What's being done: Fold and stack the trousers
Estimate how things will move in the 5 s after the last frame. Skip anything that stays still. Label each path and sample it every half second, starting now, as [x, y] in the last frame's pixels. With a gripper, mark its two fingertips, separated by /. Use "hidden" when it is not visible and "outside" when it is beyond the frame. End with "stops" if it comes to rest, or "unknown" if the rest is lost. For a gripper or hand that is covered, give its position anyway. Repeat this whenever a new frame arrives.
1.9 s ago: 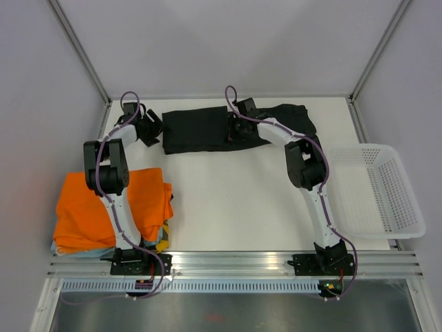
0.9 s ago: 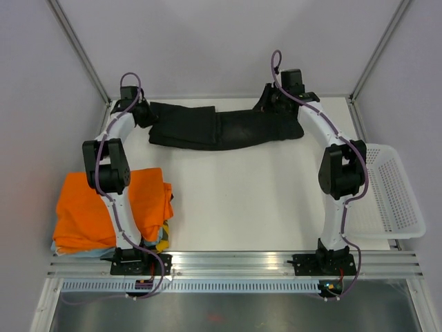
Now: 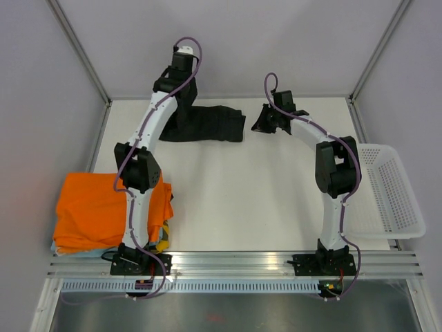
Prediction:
black trousers: [199, 120] [203, 121] stops
robot's left gripper: [179, 87]/[179, 87] [211, 94]/[211, 94] [227, 110]/[248, 112] [189, 129]/[206, 118] [204, 140]/[215, 127] [211, 134]/[220, 122] [212, 132]/[220, 120] [212, 132]/[220, 122] [209, 104]/[209, 104] [205, 122]/[205, 122] [207, 127]/[207, 127]
robot's right gripper: [253, 129]/[253, 129] [254, 132]/[254, 132] [263, 129]/[263, 129] [244, 118]/[256, 125] [230, 115]/[241, 123] [232, 110]/[232, 110] [224, 102]/[224, 102] [233, 112]/[241, 115] [232, 107]/[232, 107] [232, 141]/[232, 141] [234, 139]/[234, 139]

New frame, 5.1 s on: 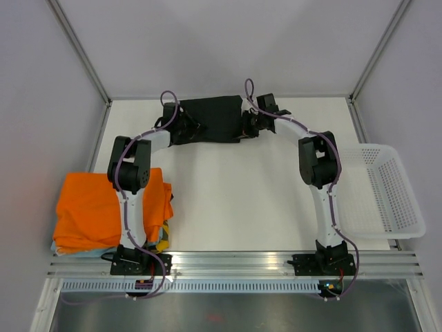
black trousers: [207, 120] [205, 121] [205, 121] [205, 121] [204, 121] [186, 128] [156, 141] [128, 177] [113, 195] [111, 203] [115, 207]
robot's left gripper: [207, 127]/[207, 127] [171, 100]/[186, 90] [158, 127]/[174, 117] [169, 126]/[179, 117] [178, 123]/[178, 123] [163, 100]/[163, 100] [126, 119]/[126, 119] [79, 181]/[79, 181] [57, 197]/[57, 197] [64, 208]/[64, 208] [39, 213]/[51, 202]
robot's right gripper: [234, 137]/[235, 137] [229, 105]/[244, 108] [232, 122]/[247, 127] [230, 120]/[239, 124] [233, 123]/[233, 123] [224, 115]/[224, 115] [205, 133]/[205, 133] [163, 182]/[163, 182] [144, 198]/[144, 198] [148, 203]/[148, 203] [156, 205]/[156, 205]

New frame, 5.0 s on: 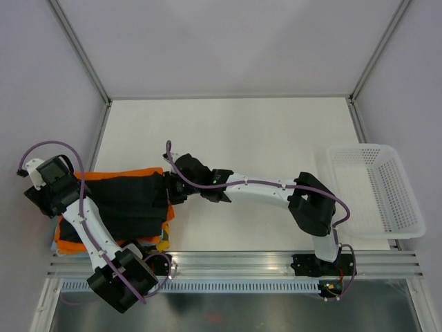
robot's left gripper: [43, 213]/[54, 203] [43, 150]/[45, 148] [107, 195]/[107, 195] [87, 216]/[87, 216] [92, 220]/[92, 220] [84, 223]/[84, 223] [69, 233]/[69, 233] [65, 180]/[65, 180] [147, 153]/[147, 153] [167, 168]/[167, 168] [160, 104]/[182, 99]
robot's right gripper: [156, 205]/[156, 205] [147, 203]/[162, 197] [171, 161]/[185, 158] [177, 166]/[191, 163] [182, 163]/[197, 160] [182, 164]/[197, 162] [183, 161]/[197, 160] [197, 147]/[211, 147] [232, 125]/[247, 128] [243, 127]/[261, 130] [270, 87]/[293, 93]

